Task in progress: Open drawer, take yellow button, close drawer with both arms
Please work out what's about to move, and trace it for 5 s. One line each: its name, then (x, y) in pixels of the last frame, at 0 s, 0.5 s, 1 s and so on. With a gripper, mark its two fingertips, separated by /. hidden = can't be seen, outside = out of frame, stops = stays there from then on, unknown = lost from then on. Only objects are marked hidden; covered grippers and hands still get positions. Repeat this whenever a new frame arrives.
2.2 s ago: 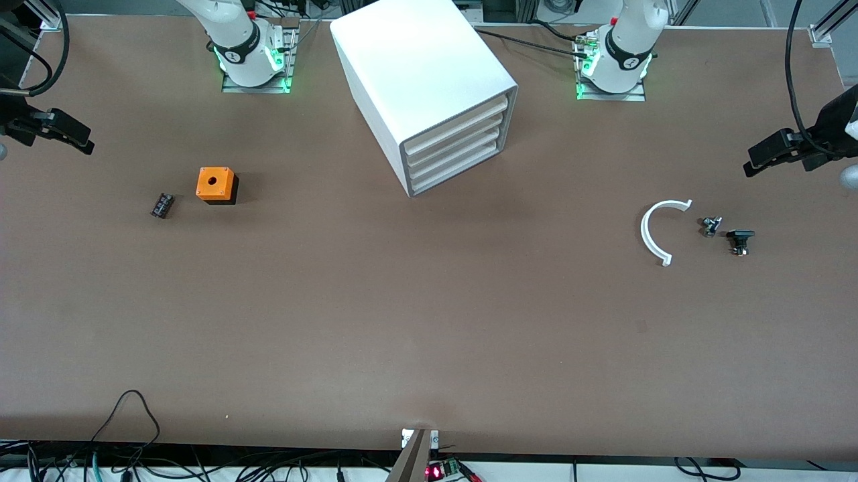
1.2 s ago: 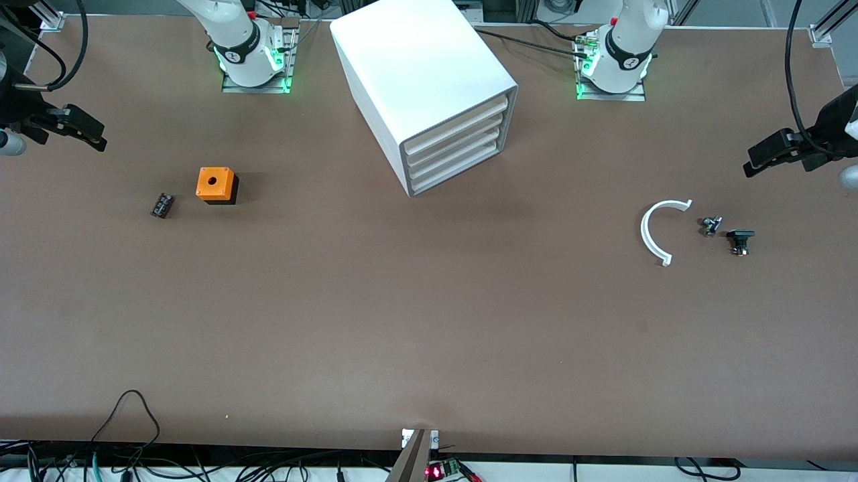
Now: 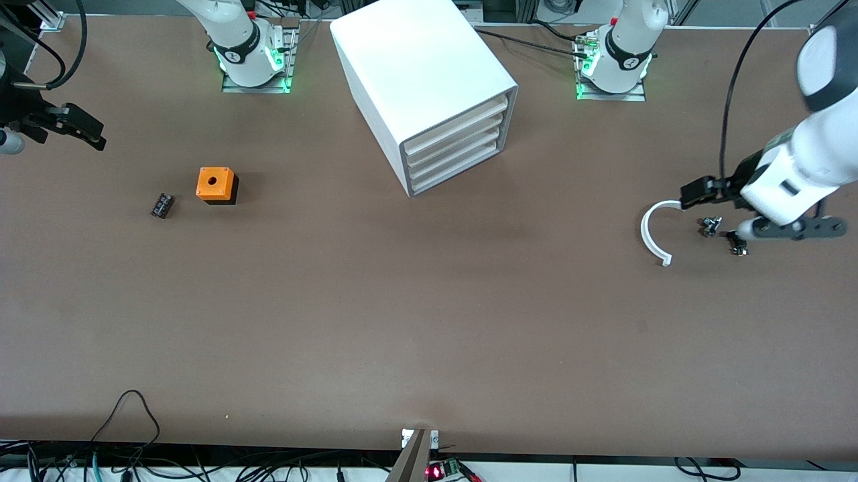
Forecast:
white drawer: (432, 76) (432, 76) (432, 76) (432, 76) (432, 76) (432, 76) (432, 77) (460, 123) (479, 154) (485, 165) (485, 165)
yellow push button with black body: hidden hidden hidden hidden hidden hidden hidden (461, 145) (475, 169) (481, 179) (481, 179)
robot's left gripper: (684, 204)/(734, 203) (627, 203)/(673, 208) (564, 188)/(598, 195) (504, 156)/(525, 165) (475, 120)/(493, 132) (471, 112)/(488, 123) (464, 114)/(471, 119) (492, 151)/(495, 153) (516, 192)/(522, 196) (547, 220)/(563, 229) (615, 228)/(637, 241)
robot's right gripper: (47, 139)/(101, 146) (72, 142)/(127, 146) (83, 142)/(137, 145) (105, 144)/(158, 143) (116, 149)/(169, 148) (128, 150)/(180, 147) (136, 151)/(188, 148) (147, 147)/(200, 141) (197, 159)/(250, 145) (310, 177)/(355, 151) (430, 173)/(458, 136)

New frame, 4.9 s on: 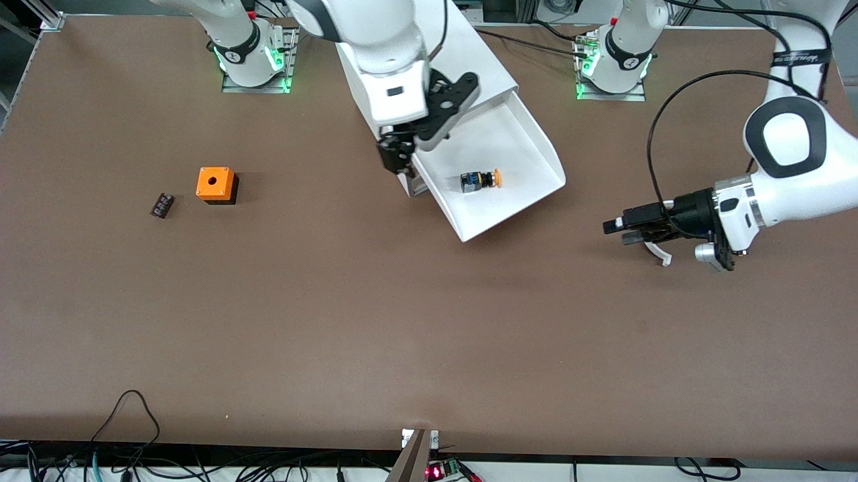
yellow push button with black body: (481, 179) (481, 179) (481, 179) (481, 179) (481, 179) (482, 178) (485, 170) (474, 161) (379, 215) hidden (197, 264)
robot's left gripper: (603, 230)/(620, 241) (674, 211)/(714, 230) (724, 194)/(778, 207) (736, 189)/(792, 192) (736, 189)/(792, 191) (742, 187)/(797, 186) (741, 187)/(796, 186) (741, 187)/(796, 186) (741, 187)/(795, 186) (733, 188)/(788, 186) (691, 215)/(741, 212)
robot's right gripper: (408, 176)/(440, 140) (459, 164)/(470, 125) (461, 175)/(459, 135) (471, 191)/(468, 153) (471, 193)/(468, 156) (471, 187)/(469, 165) (474, 181)/(473, 168) (470, 167)/(472, 152) (364, 215)/(377, 202) (250, 251)/(267, 247) (194, 250)/(209, 249)

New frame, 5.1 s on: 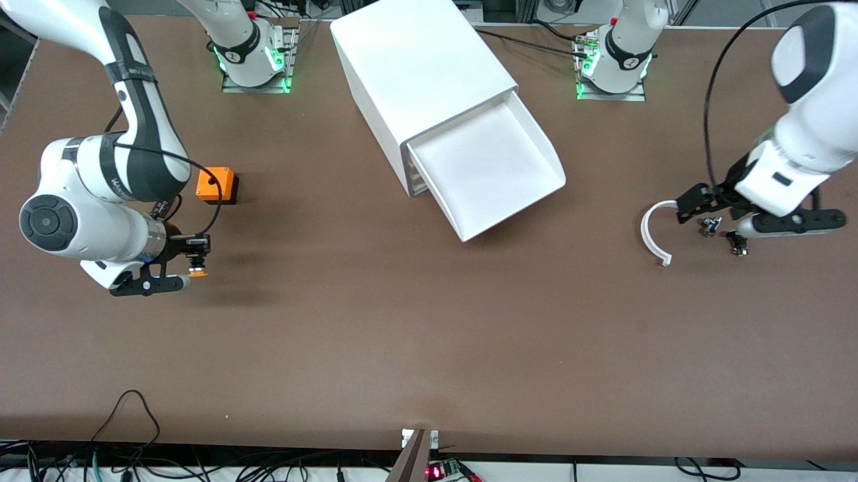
white drawer: (485, 165) (485, 165) (485, 165) (478, 156) (453, 119) (442, 99) (437, 87) (432, 76) stops
robot's left gripper: (679, 219)/(728, 216) (602, 239)/(644, 231) (546, 243)/(582, 229) (505, 221)/(539, 208) (477, 190)/(512, 182) (456, 157)/(493, 153) (453, 151)/(489, 148) (453, 150)/(489, 148) (452, 148)/(489, 146) (470, 169)/(507, 163) (547, 213)/(586, 201)
robot's right gripper: (189, 249)/(204, 248) (176, 253)/(190, 248) (185, 245)/(199, 241) (178, 244)/(213, 237) (154, 237)/(199, 229) (119, 212)/(174, 205) (43, 197)/(102, 204) outside/(45, 176) (18, 146)/(73, 157) (25, 141)/(80, 148) (36, 149)/(91, 155)

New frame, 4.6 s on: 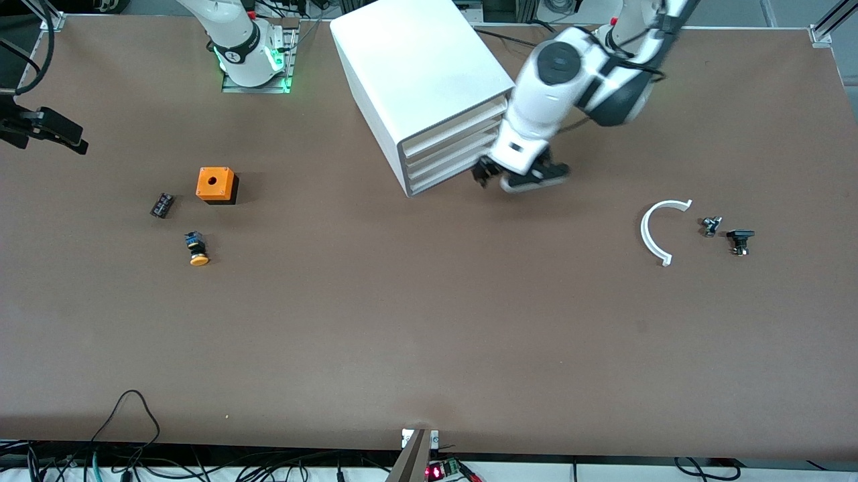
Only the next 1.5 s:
robot's left gripper: (482, 183)/(519, 175) (568, 210)/(611, 199) (699, 186)/(753, 181) (755, 178)/(812, 177)

